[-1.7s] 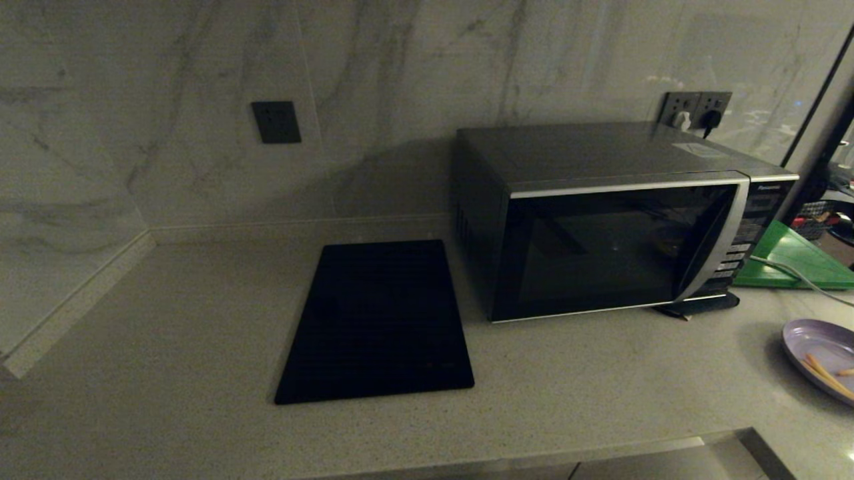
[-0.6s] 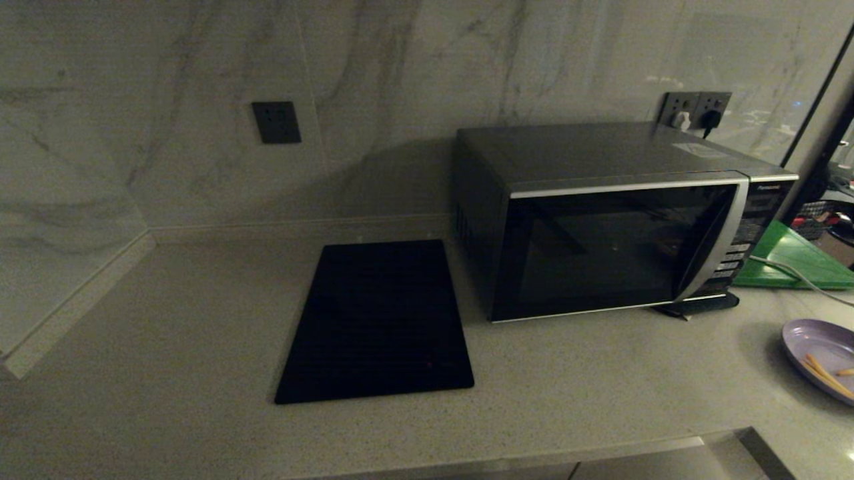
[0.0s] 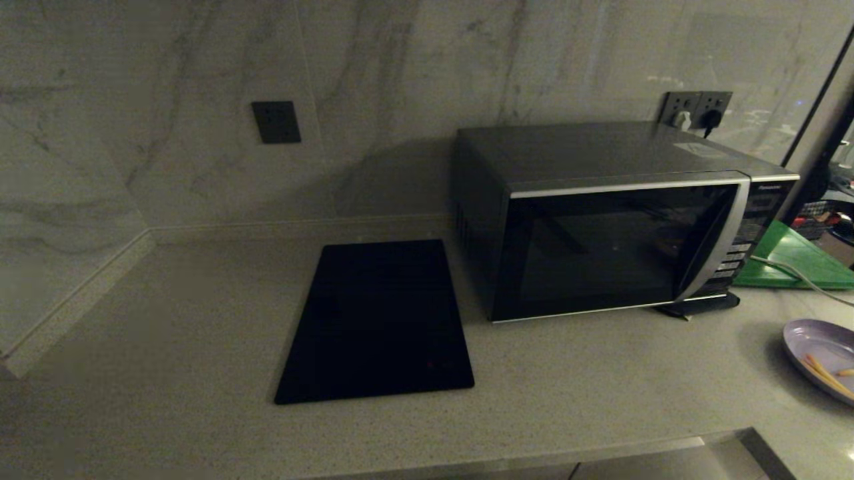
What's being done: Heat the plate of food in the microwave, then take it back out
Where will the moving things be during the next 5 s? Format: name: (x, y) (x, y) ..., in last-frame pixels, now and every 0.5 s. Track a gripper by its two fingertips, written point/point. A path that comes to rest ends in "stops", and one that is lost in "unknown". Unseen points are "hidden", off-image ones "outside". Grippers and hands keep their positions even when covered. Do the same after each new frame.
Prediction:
right gripper: outside outside outside outside outside outside (786, 189)/(757, 279) (749, 187)/(722, 275) (728, 192)/(704, 272) (718, 210)/(699, 268) (720, 215)/(703, 264)

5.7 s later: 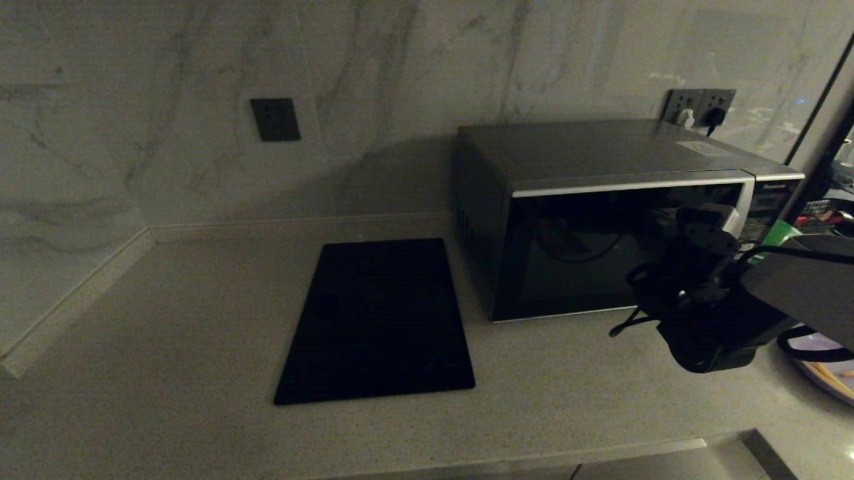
right gripper: (722, 223)/(707, 259) (720, 223)/(706, 259) (718, 223)/(705, 259) (720, 223)/(706, 259) (722, 223)/(708, 259) (725, 221)/(709, 261) (725, 215)/(706, 268) (717, 197)/(700, 253) (708, 162)/(700, 200) (698, 126)/(699, 146) (692, 96)/(699, 111)

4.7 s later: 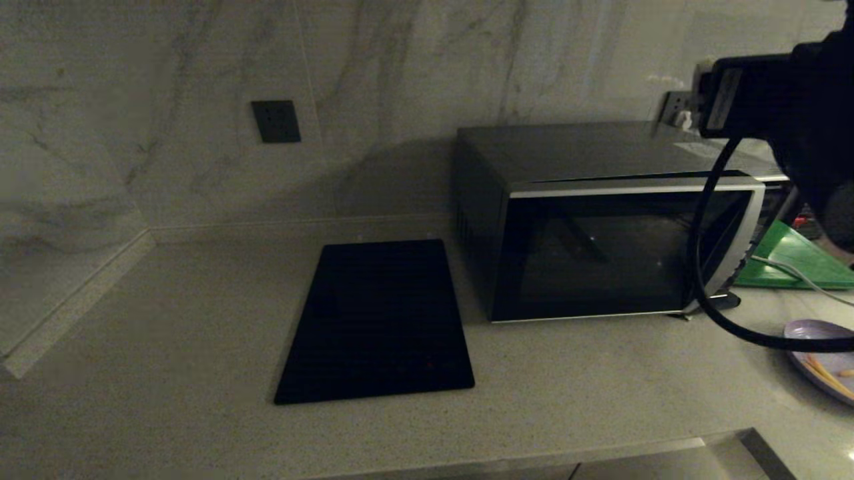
right gripper: (694, 109)/(699, 121) (690, 85)/(698, 103) (687, 60)/(697, 84) (688, 77)/(697, 100) (697, 177)/(698, 185) (689, 183)/(690, 191) (733, 169)/(735, 177) (751, 143)/(759, 148) (724, 163)/(732, 167) (704, 180)/(713, 184) (712, 188)/(722, 193)

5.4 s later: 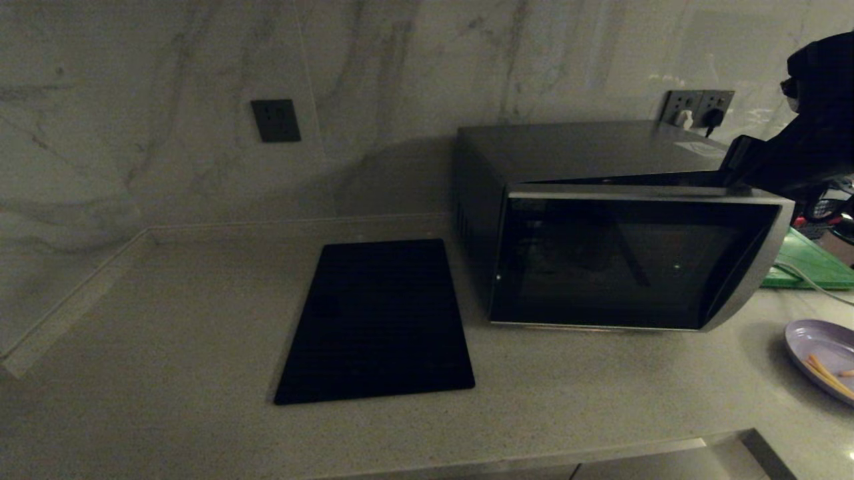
black microwave door with silver trim: (632, 259) (642, 270) (652, 281) (655, 283) (655, 283) (655, 283) (655, 283) (662, 295) (668, 324) (655, 355) (628, 377)
right gripper: (719, 195)/(729, 200) (746, 213)/(754, 219) (772, 232)/(780, 239) (779, 226)/(787, 233) (771, 221)/(779, 227) (753, 220)/(761, 226) (739, 219)/(747, 225) (732, 226)/(739, 234) (711, 241)/(718, 249) (690, 267)/(695, 276) (666, 291)/(670, 300)

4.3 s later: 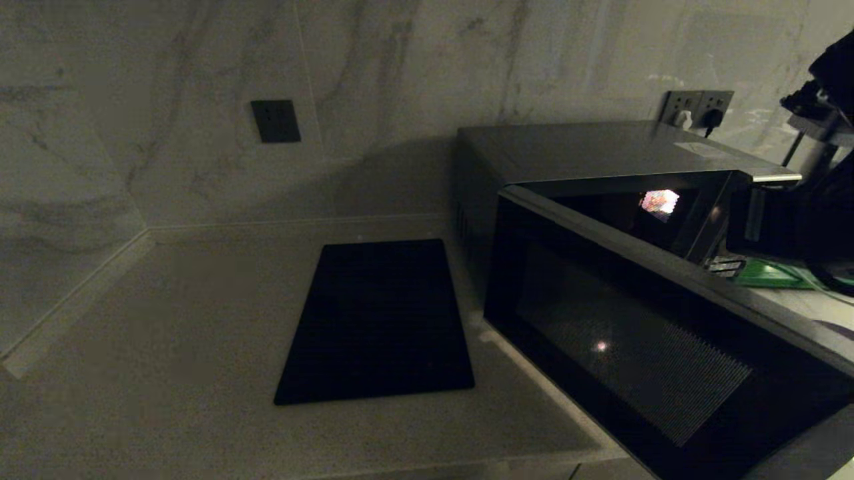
black microwave door with silver trim: (663, 347) (638, 372) (607, 387) (578, 394) stops
right gripper: (702, 256)/(707, 264) (668, 288)/(672, 298) (662, 296)/(666, 305) (656, 297)/(660, 308) outside outside outside outside outside outside outside

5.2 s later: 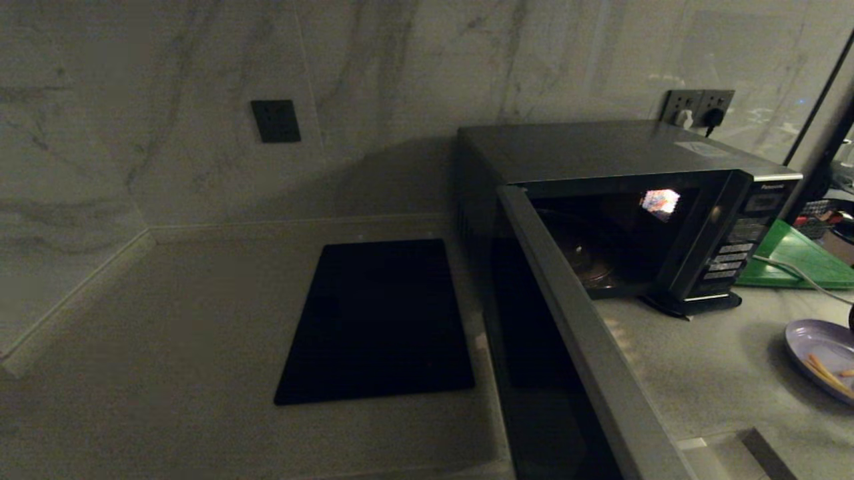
purple plate of fries: (842, 364) (842, 364) (835, 357) (835, 358) (836, 358) (839, 358) (841, 357) (830, 354) (809, 351) (778, 343) (710, 323)
right gripper: outside outside outside outside outside outside outside outside outside (844, 375)/(847, 386) (782, 349)/(786, 361)

